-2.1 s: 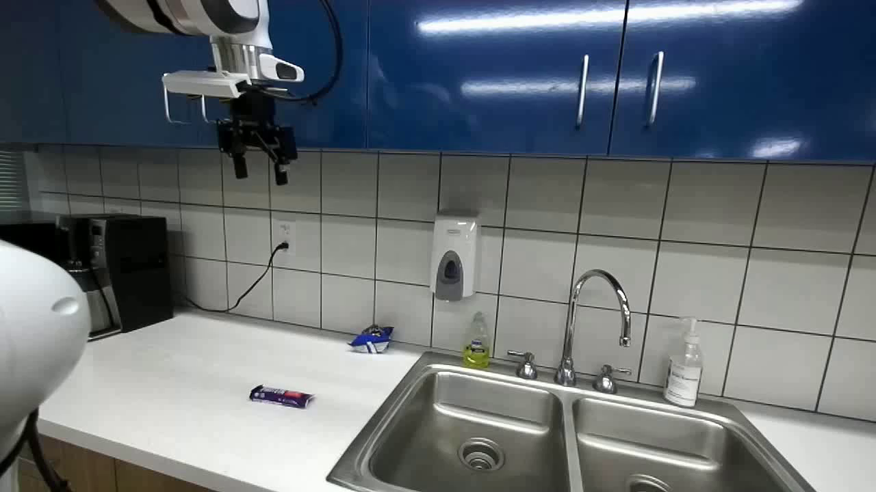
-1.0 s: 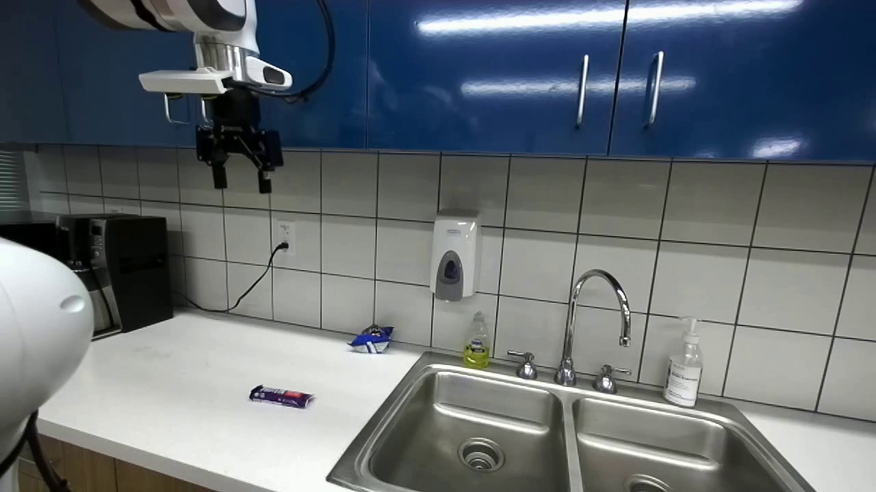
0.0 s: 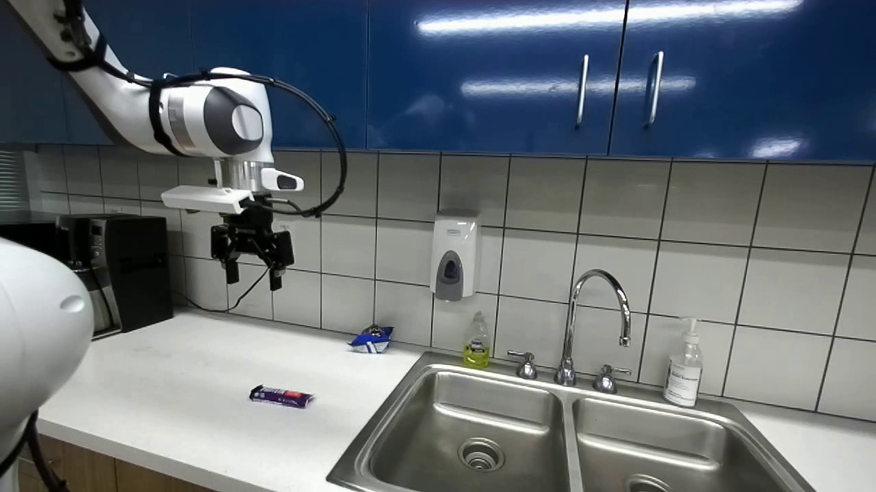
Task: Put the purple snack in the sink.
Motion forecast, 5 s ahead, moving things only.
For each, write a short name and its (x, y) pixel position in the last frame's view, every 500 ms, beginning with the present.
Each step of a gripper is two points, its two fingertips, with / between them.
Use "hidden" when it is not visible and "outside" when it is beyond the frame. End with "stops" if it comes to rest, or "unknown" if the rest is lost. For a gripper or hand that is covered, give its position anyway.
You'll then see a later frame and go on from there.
gripper: (277, 287)/(235, 283) (288, 335)/(250, 328) (292, 357)/(256, 349) (297, 367)/(261, 362) (298, 374)/(261, 370) (298, 374)/(261, 370) (297, 376)/(260, 372) (300, 379)/(260, 380) (307, 375)/(266, 382) (297, 379)/(256, 390) (296, 378)/(261, 392)

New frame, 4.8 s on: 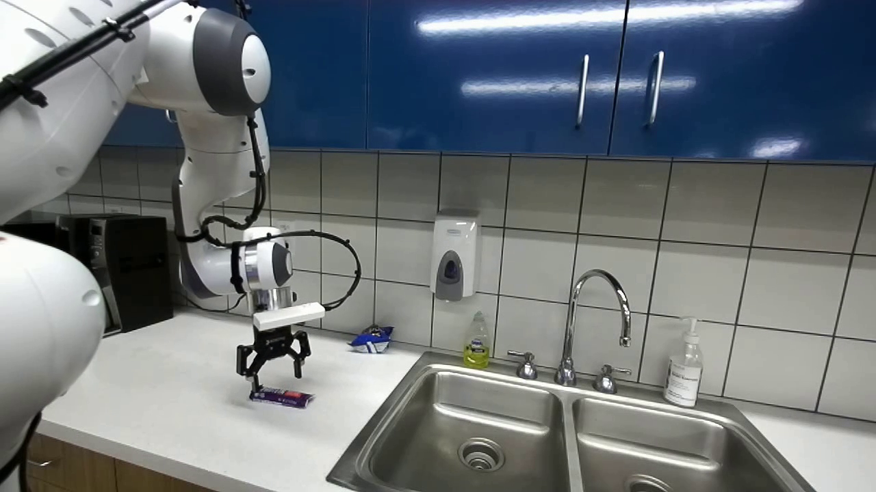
gripper: (297, 377)/(259, 391) (295, 379)/(262, 394) (292, 378)/(264, 393) (292, 379)/(263, 394) (291, 383)/(260, 398) (292, 382)/(262, 397) (292, 384)/(263, 399) (294, 386)/(264, 401) (294, 388)/(265, 403) (294, 389)/(266, 404) (289, 397)/(277, 403)

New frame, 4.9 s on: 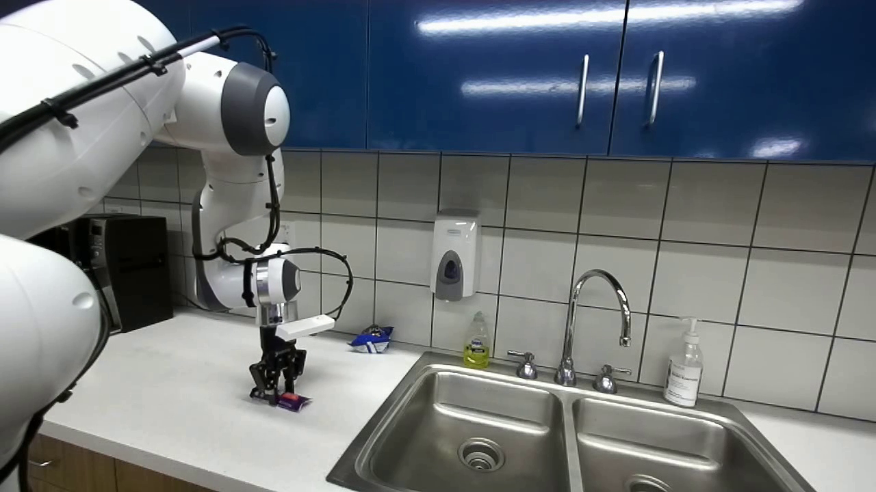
purple snack bar: (281, 398) (281, 398) (281, 396) (282, 382) (281, 374) (281, 367) (291, 363) (307, 362) (334, 366) (367, 374) (402, 382)
gripper: (289, 396)/(275, 404) (289, 397)/(277, 403) (289, 396)/(277, 402) (290, 382)/(279, 388) (289, 374)/(276, 379) (289, 367)/(273, 370) (297, 361)/(281, 362) (316, 360)/(302, 359) (342, 367)/(329, 364) (373, 377)/(361, 373) (412, 388)/(400, 383)

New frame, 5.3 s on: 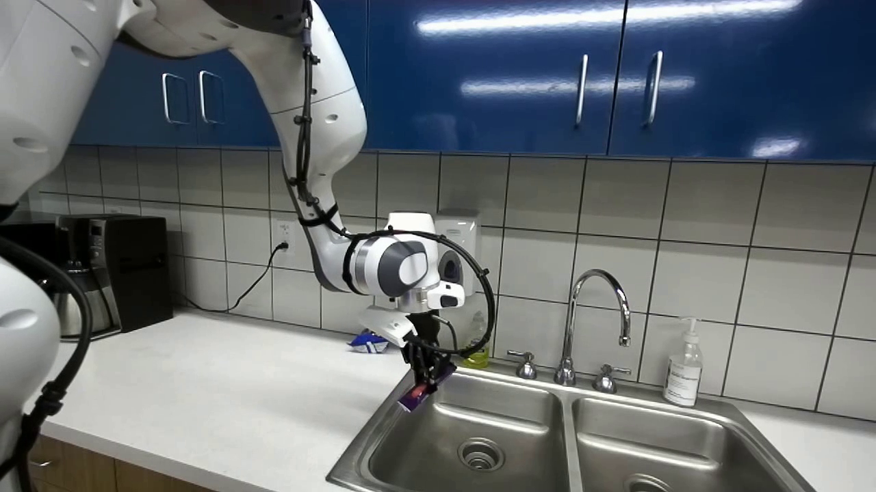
purple snack bar: (426, 387) (435, 409) (444, 431) (450, 449) (447, 460) (445, 471) stops
gripper: (433, 392)/(421, 386) (446, 410)/(434, 403) (456, 438)/(444, 431) (456, 458)/(444, 451) (454, 471)/(442, 464) (452, 478)/(441, 471) (451, 481)/(435, 472) (457, 466)/(428, 450) (453, 444)/(423, 429) (449, 407)/(415, 395) (414, 380)/(377, 374)

